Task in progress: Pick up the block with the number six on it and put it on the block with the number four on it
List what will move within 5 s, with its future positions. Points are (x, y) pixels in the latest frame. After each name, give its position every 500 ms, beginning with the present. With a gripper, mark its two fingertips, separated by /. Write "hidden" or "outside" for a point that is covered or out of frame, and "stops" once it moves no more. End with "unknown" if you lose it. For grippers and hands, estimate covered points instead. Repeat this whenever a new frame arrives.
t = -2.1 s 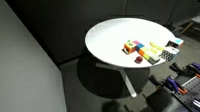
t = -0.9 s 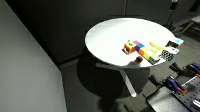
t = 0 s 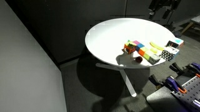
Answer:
gripper: (164, 19)/(151, 20) (159, 19)/(148, 21) (159, 20)/(148, 22) (159, 20)/(147, 23) (153, 23)/(142, 25) (147, 26)/(137, 28) (144, 30)/(135, 31) (142, 34)/(133, 36) (139, 37)/(131, 40) (137, 39)/(129, 42) (136, 41)/(128, 44)

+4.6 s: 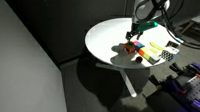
orange and yellow number six block: (130, 48) (130, 48) (130, 48) (130, 48) (130, 48) (130, 48) (130, 47) (130, 43) (130, 39) (133, 34) (138, 30)
gripper: (137, 40)/(129, 43) (136, 41)/(128, 44) (137, 42)/(129, 45) (137, 43)/(128, 46) (137, 44)/(129, 47) (137, 44)/(129, 48) (135, 46)/(131, 48) (134, 45)/(132, 46) (133, 39)/(132, 40) (137, 33)/(135, 33) (142, 29)/(140, 30)

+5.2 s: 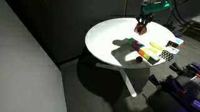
orange and yellow number six block: (141, 29) (146, 28) (151, 28) (154, 25) (160, 23) (164, 26) (167, 30) (172, 32) (175, 35) (179, 37) (179, 39)
gripper: (144, 28)/(142, 29) (150, 28)/(148, 28) (154, 28)/(152, 28) (158, 24)/(156, 25) (166, 22)/(163, 22) (170, 25)/(168, 25) (173, 29)/(171, 29) (179, 30)/(176, 31) (182, 33)/(180, 34) (186, 35)/(184, 36) (187, 37)/(185, 38)

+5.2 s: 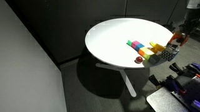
orange and yellow number six block: (179, 39) (178, 41) (177, 42) (176, 44) (175, 44) stops
gripper: (186, 37)/(184, 38) (185, 39)/(182, 39) (185, 41)/(183, 42) (184, 43)/(182, 44) (181, 43)/(179, 44) (181, 44)/(179, 45) (183, 44)/(177, 46) (186, 42)/(175, 45) (186, 42)/(176, 45) (187, 42)/(176, 45) (189, 40)/(177, 44)

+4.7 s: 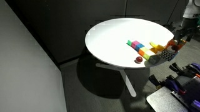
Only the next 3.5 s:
gripper: (188, 41)/(177, 45) (189, 40)/(177, 43) (184, 37)/(174, 41) (175, 34)/(165, 37) (170, 31)/(160, 34) (173, 29)/(162, 32) (180, 27)/(168, 30) (181, 24)/(168, 27)

